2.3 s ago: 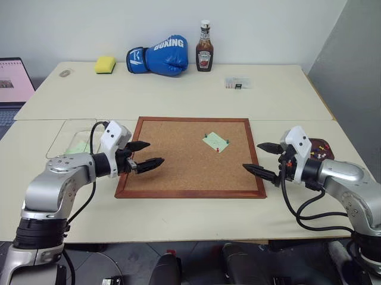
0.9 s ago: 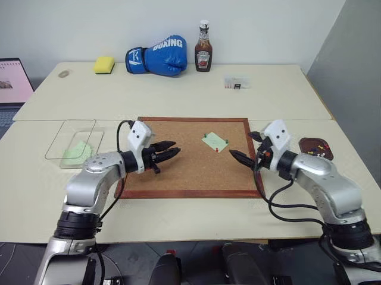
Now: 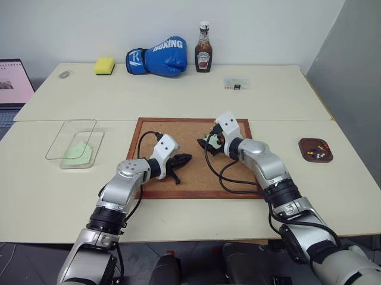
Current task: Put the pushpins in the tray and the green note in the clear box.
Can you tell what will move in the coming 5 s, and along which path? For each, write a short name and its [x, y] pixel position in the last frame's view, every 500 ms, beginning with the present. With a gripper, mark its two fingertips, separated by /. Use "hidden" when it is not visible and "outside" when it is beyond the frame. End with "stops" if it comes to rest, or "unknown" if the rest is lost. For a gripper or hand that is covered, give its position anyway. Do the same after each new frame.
green pushpin: [206, 135] [203, 136] [202, 136] [202, 134] hidden hidden hidden hidden hidden [305, 141] [305, 141]
right gripper: [211, 131]/[197, 140] [207, 133]/[197, 140] [204, 135]/[199, 138] [220, 130]/[218, 132] [263, 124]/[260, 126] [301, 131]/[298, 132] [310, 139]/[308, 140] [307, 140]/[304, 142] [295, 136]/[285, 141] [261, 131]/[249, 140] [242, 131]/[231, 140]

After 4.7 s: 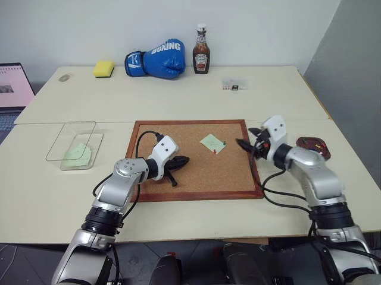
right gripper: [248, 129]/[235, 140] [238, 133]/[229, 140] [228, 137]/[222, 141] [225, 137]/[223, 139] [248, 125]/[246, 126] [271, 112]/[269, 114] [313, 123]/[311, 125] [310, 140]/[307, 141] [308, 144]/[306, 145] [313, 141]/[302, 146] [326, 119]/[308, 122]

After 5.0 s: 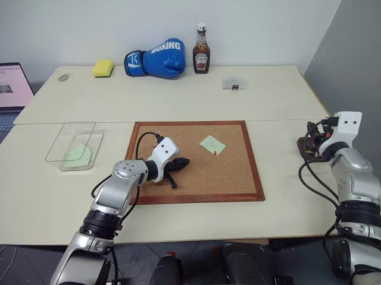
green paper note: [213, 145] [213, 145] [213, 145] [213, 145] [211, 146] [219, 135] [218, 132] [212, 132] [208, 136] [206, 137] [210, 139]
left gripper: [190, 160]/[190, 162] [190, 160]/[190, 162] [189, 160]/[189, 162] [189, 160]/[189, 162] [189, 161]/[189, 163] [190, 156]/[191, 159] [197, 133]/[203, 145] [207, 127]/[213, 143] [208, 129]/[212, 139] [207, 134]/[208, 136] [210, 137]/[210, 140]
right gripper: [326, 119]/[308, 122] [253, 135]/[243, 143] [218, 144]/[211, 153] [209, 145]/[202, 154] [208, 149]/[207, 151] [217, 130]/[216, 132] [217, 126]/[216, 128] [211, 126]/[210, 128] [207, 129]/[206, 132] [211, 125]/[210, 127] [233, 119]/[231, 121]

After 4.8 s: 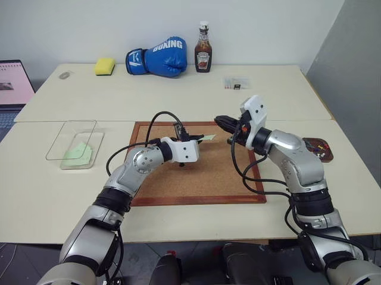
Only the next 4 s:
green paper note: [204, 138] [219, 141] [233, 159] [234, 164] [233, 163] [220, 150] [152, 121] [82, 117] [78, 135]
left gripper: [204, 135]/[204, 138] [220, 140]/[220, 143] [233, 158]/[234, 161] [234, 163]/[235, 166] [233, 163]/[234, 165] [220, 151]/[221, 153] [152, 124]/[153, 125] [85, 120]/[87, 120] [65, 123]/[80, 119]
right gripper: [215, 118]/[214, 120] [258, 121]/[256, 122] [304, 137]/[302, 139] [313, 143]/[310, 144] [321, 132]/[309, 135] [309, 125]/[289, 132] [255, 130]/[237, 147] [217, 128]/[202, 151] [211, 126]/[195, 149]

